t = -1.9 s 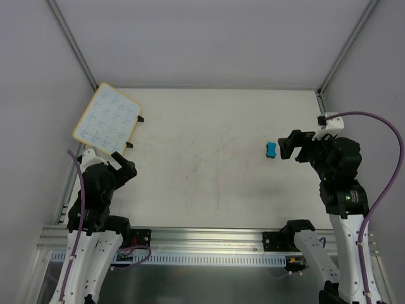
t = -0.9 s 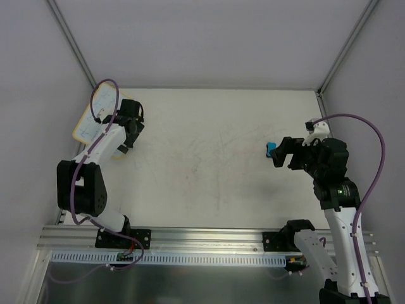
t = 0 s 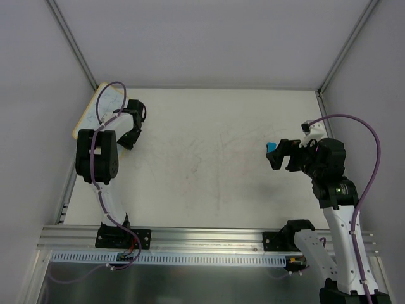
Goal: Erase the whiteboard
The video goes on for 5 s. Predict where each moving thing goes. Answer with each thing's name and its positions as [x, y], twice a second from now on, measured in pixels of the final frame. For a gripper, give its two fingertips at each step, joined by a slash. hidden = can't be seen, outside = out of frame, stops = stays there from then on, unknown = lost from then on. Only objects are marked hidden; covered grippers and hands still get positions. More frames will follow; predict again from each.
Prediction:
yellow-framed whiteboard: [109, 120] [108, 118] [135, 119] [166, 134] [186, 145] stops
blue eraser: [271, 150] [271, 150] [271, 150] [271, 150] [271, 150] [271, 150] [271, 150] [271, 150] [270, 149] [265, 150] [233, 138]
robot's left gripper: [126, 148]/[131, 140] [127, 146]/[128, 145] [144, 147]/[145, 146] [170, 167]/[172, 166] [182, 178]/[185, 177] [177, 169]/[199, 163] [146, 140]/[170, 135] [127, 146]/[151, 139] [128, 150]/[150, 144] [134, 142]/[154, 139] [140, 138]/[156, 137]
robot's right gripper: [268, 154]/[289, 152] [268, 154]/[289, 152] [268, 155]/[289, 153] [267, 158]/[288, 156] [266, 160]/[287, 160] [272, 154]/[294, 159] [268, 144]/[282, 148] [267, 147]/[277, 149] [267, 146]/[274, 148] [265, 146]/[270, 147] [232, 135]/[238, 134]

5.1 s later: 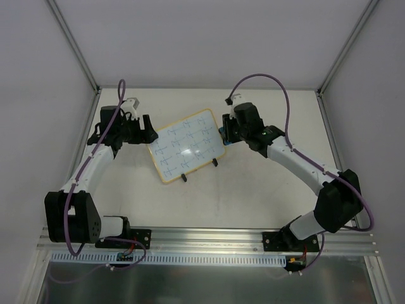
blue eraser: [225, 136] [206, 133] [195, 131] [187, 130] [175, 137] [171, 139] [184, 127] [186, 126] [191, 125] [179, 133] [180, 138]
robot's left gripper: [141, 134]/[157, 135] [155, 121]/[164, 124] [162, 126]/[167, 128] [165, 128]/[166, 129] [165, 128]/[166, 129] stops
robot's right gripper: [223, 133]/[229, 132] [201, 133]/[206, 131] [195, 130]/[200, 127] [186, 129]/[191, 126] [178, 135]/[182, 132] [169, 140]/[174, 136] [182, 124]/[187, 122] [179, 127]/[184, 124] [202, 118]/[207, 117] [180, 131]/[185, 129] [180, 138]/[184, 135]

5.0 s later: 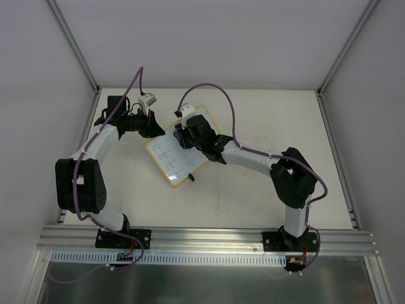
blue eraser: [180, 138] [171, 151] [163, 149] [160, 148] [156, 152] [169, 144] [174, 146] [170, 166] [173, 172] [162, 154] [161, 158]
robot's right gripper: [179, 137]/[184, 135] [172, 152]/[176, 148] [161, 145]/[165, 142] [159, 145]/[163, 142] [154, 153]/[157, 149] [173, 141]/[178, 138] [169, 145]/[174, 142] [165, 165]/[169, 161] [174, 173]/[177, 169] [162, 152]/[167, 149] [161, 154]/[165, 151]

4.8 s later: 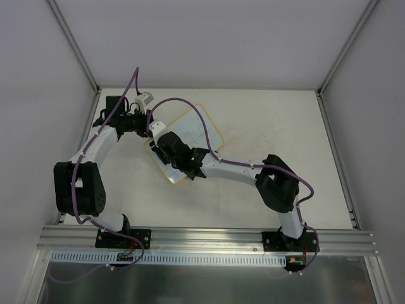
blue eraser: [159, 153] [165, 165] [174, 175] [174, 178] [174, 181] [168, 164] [169, 168] [182, 162] [195, 156] [188, 158] [177, 162]
robot's right gripper: [159, 151]/[163, 148] [165, 164]/[168, 160] [178, 175]/[182, 171] [177, 179]/[180, 175] [175, 183]/[179, 179] [166, 162]/[169, 158] [165, 165]/[169, 161] [180, 160]/[185, 158] [197, 154]/[201, 153] [190, 156]/[195, 154] [173, 164]/[177, 161]

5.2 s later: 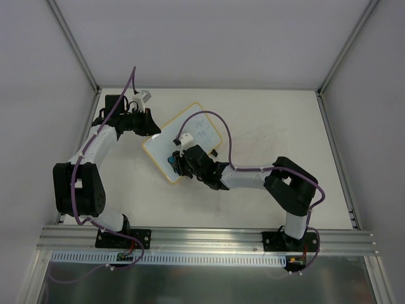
blue eraser: [174, 164] [181, 162] [193, 154] [184, 151] [173, 150] [204, 141] [193, 139] [179, 132] [213, 137] [212, 138] [191, 146]
robot's right gripper: [173, 164]/[177, 161] [179, 161]/[183, 159] [193, 153]/[197, 152] [179, 149]/[183, 147] [170, 149]/[174, 146] [205, 140]/[210, 140] [193, 137]/[198, 136] [176, 130]/[180, 128] [212, 137]/[216, 137] [210, 136]/[215, 136] [188, 145]/[193, 145]

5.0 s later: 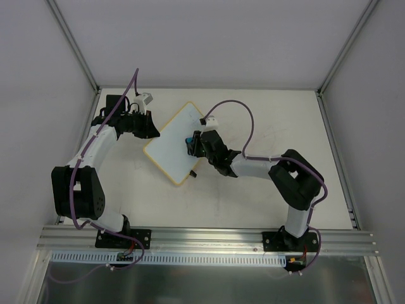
blue eraser: [190, 146] [194, 151] [200, 149] [198, 136] [190, 118] [206, 126] [208, 125] [196, 113] [200, 113] [196, 113] [182, 113]
robot's right gripper: [188, 145]/[193, 145] [189, 149]/[194, 149] [205, 149]/[209, 150] [195, 131]/[199, 131] [187, 112]/[191, 112] [209, 128]/[213, 128] [205, 122]/[210, 122] [191, 107]/[196, 107] [202, 113]/[206, 114] [196, 112]/[200, 112] [180, 113]/[185, 111]

